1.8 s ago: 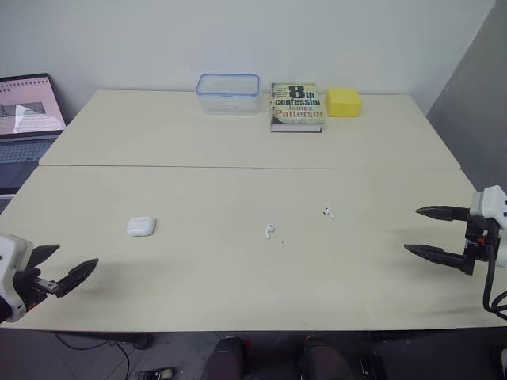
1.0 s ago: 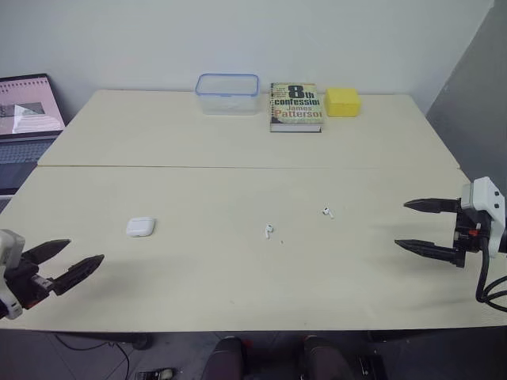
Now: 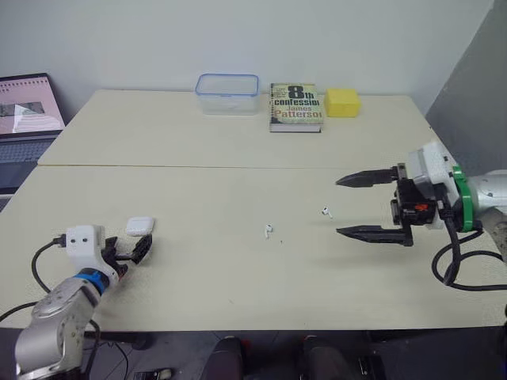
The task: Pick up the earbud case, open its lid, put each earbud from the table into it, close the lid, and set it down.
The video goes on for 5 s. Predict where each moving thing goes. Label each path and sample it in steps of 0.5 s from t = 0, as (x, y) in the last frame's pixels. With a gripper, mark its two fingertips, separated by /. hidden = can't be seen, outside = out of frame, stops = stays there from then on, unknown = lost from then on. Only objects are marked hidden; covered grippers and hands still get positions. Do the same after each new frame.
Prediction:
white earbud case: (141, 226) (143, 225) (145, 227) (220, 234) (279, 237) (289, 234) (294, 230) (305, 229) (299, 239) (295, 247) (295, 247)
left gripper: (117, 237)/(151, 234) (128, 224)/(162, 222) (131, 225)/(162, 228) (213, 224)/(232, 244) (279, 221)/(287, 254) (283, 219)/(289, 255) (276, 218)/(284, 254) (269, 218)/(279, 251) (281, 224)/(287, 260) (292, 230)/(294, 266) (293, 236)/(297, 258)
right gripper: (335, 183)/(336, 230) (311, 188)/(316, 236) (311, 187)/(315, 234) (314, 204)/(309, 238) (303, 224)/(289, 243) (296, 229)/(282, 243) (299, 227)/(288, 240) (307, 226)/(300, 240) (303, 233)/(298, 250) (299, 238)/(296, 257) (300, 238)/(297, 257)

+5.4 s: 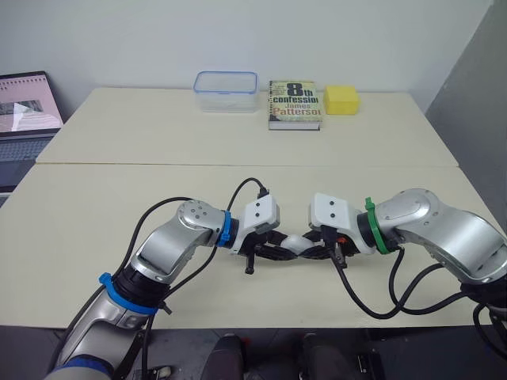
white earbud case: (297, 245) (298, 247) (298, 250) (296, 250) (295, 248) (296, 241) (301, 225) (303, 216) (276, 203) (226, 182) (204, 180)
left gripper: (292, 238)/(298, 256) (295, 233)/(298, 257) (292, 234)/(293, 263) (292, 237)/(295, 261) (290, 239)/(295, 256) (290, 232)/(296, 248) (293, 220)/(302, 234) (295, 214)/(305, 226) (268, 204)/(279, 214) (220, 185)/(233, 190) (199, 185)/(213, 188)
right gripper: (301, 237)/(299, 255) (302, 239)/(299, 257) (301, 240)/(299, 259) (299, 241)/(297, 260) (301, 236)/(299, 261) (305, 219)/(305, 254) (308, 198)/(306, 233) (310, 183)/(307, 218) (330, 178)/(324, 212) (378, 189)/(366, 220) (429, 217)/(413, 244)

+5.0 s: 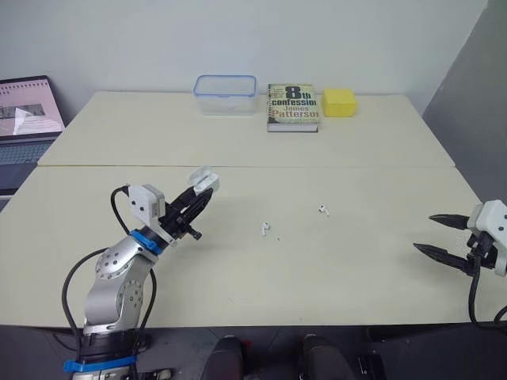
white earbud case: (204, 180) (204, 180) (203, 179) (204, 180) (206, 181) (209, 184) (214, 188) (218, 193) (221, 195) stops
white earbud: (269, 231) (269, 231) (269, 231) hidden hidden hidden hidden (368, 290) (369, 290) (372, 291) (373, 291)
left gripper: (199, 185)/(213, 188) (198, 185)/(212, 188) (197, 184)/(212, 187) (198, 184)/(213, 188) (200, 186)/(215, 189) (204, 189)/(218, 192) (208, 193)/(222, 197) (212, 197)/(226, 202) (214, 199)/(229, 204) stops
right gripper: (429, 217)/(413, 244) (399, 213)/(383, 244) (368, 210)/(354, 245) (328, 214)/(315, 243) (281, 223)/(270, 238) (281, 239)/(274, 248) (312, 260)/(311, 269) (343, 280)/(348, 289) (358, 283)/(365, 299) (363, 275)/(369, 301) (365, 272)/(369, 300)

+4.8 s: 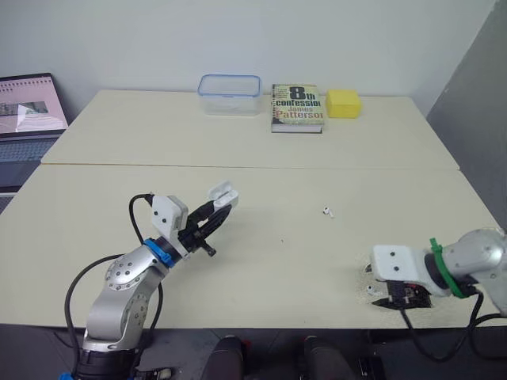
white earbud case: (224, 196) (225, 197) (225, 198) (226, 200) (228, 201) (229, 202) (230, 204) (234, 196) (246, 186) stops
white earbud: (373, 291) hidden hidden hidden hidden (379, 298) (376, 286) (350, 246) (279, 177) (260, 181) (244, 186)
left gripper: (218, 200)/(232, 205) (218, 201)/(233, 206) (219, 202)/(233, 206) (220, 204)/(235, 207) (221, 205)/(236, 209) (223, 206)/(237, 210) (224, 207)/(238, 212) (228, 200)/(242, 205) (240, 190)/(254, 196) stops
right gripper: (365, 270)/(371, 302) (364, 274)/(367, 295) (363, 278)/(364, 288) (365, 277)/(366, 290) (368, 274)/(370, 298) (371, 271)/(375, 306) (370, 278)/(372, 292) (347, 241)/(345, 252) (278, 172)/(272, 181) (260, 177)/(252, 185) (246, 180)/(235, 190)

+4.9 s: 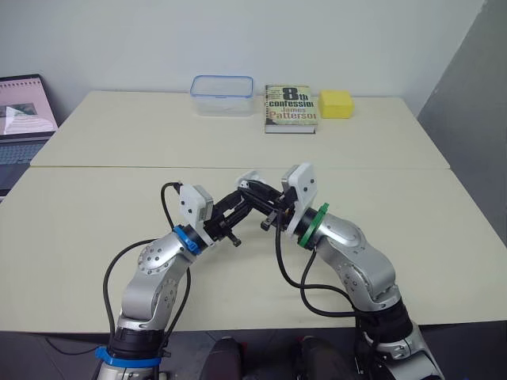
white earbud case: (250, 186) (250, 188) (250, 187) (246, 186) (240, 185) (237, 185) (238, 186) (238, 187) (237, 199) stops
white earbud: (244, 185) (246, 190) (247, 192) (243, 191) (237, 189) (235, 189) (236, 190) (236, 191) (234, 203) stops
white earbud: hidden hidden hidden hidden (327, 212) (326, 213) (324, 213) (324, 222) (368, 282) (381, 288) (384, 289)
left gripper: (243, 190)/(257, 196) (244, 192)/(258, 197) (244, 191)/(258, 197) (240, 190)/(254, 195) (233, 189)/(247, 194) (231, 189)/(245, 194) (232, 191)/(246, 195) (232, 192)/(246, 196) (231, 204)/(245, 208) stops
right gripper: (245, 180)/(237, 188) (253, 178)/(230, 198) (293, 170)/(266, 199) (339, 178)/(317, 209) (377, 198)/(356, 228) (374, 207)/(357, 231) (343, 210)/(333, 224) (320, 219)/(315, 225) (357, 278)/(359, 288) (367, 272)/(372, 294) (377, 269)/(382, 294)

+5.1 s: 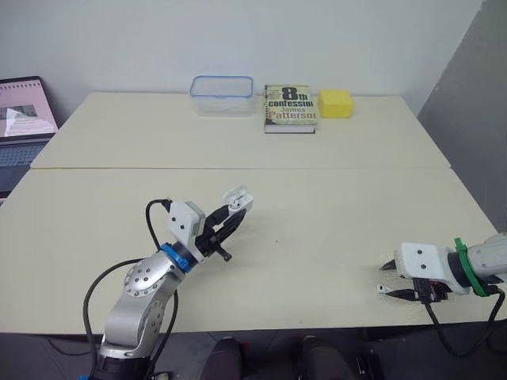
white earbud case: (238, 199) (242, 203) (242, 202) (242, 201) (248, 192) (255, 187) (256, 186) (261, 190) (282, 208) (302, 226) (314, 237)
white earbud: (236, 204) (238, 208) (239, 207) (240, 205) (245, 196) (253, 191) (254, 190) (258, 193) (276, 210) (295, 227) (306, 237)
white earbud: (384, 289) (384, 289) (364, 267) (344, 246) (282, 189) (258, 167) (262, 175) (267, 184) (288, 205) (310, 226) (322, 239)
left gripper: (232, 204)/(246, 209) (235, 208)/(250, 212) (236, 207)/(250, 211) (236, 205)/(250, 210) (241, 197)/(256, 201) (249, 190)/(264, 195) (251, 189)/(266, 194) (256, 193)/(270, 199) (274, 208)/(287, 219) (292, 224)/(304, 239) (303, 233)/(314, 251)
right gripper: (379, 269)/(384, 294) (375, 275)/(376, 298) (357, 257)/(357, 275) (339, 239)/(338, 251) (278, 182)/(274, 192) (256, 159)/(250, 168) (261, 167)/(254, 175) (267, 173)/(262, 181) (293, 181)/(290, 187) (319, 189)/(318, 193) (335, 194)/(334, 197)

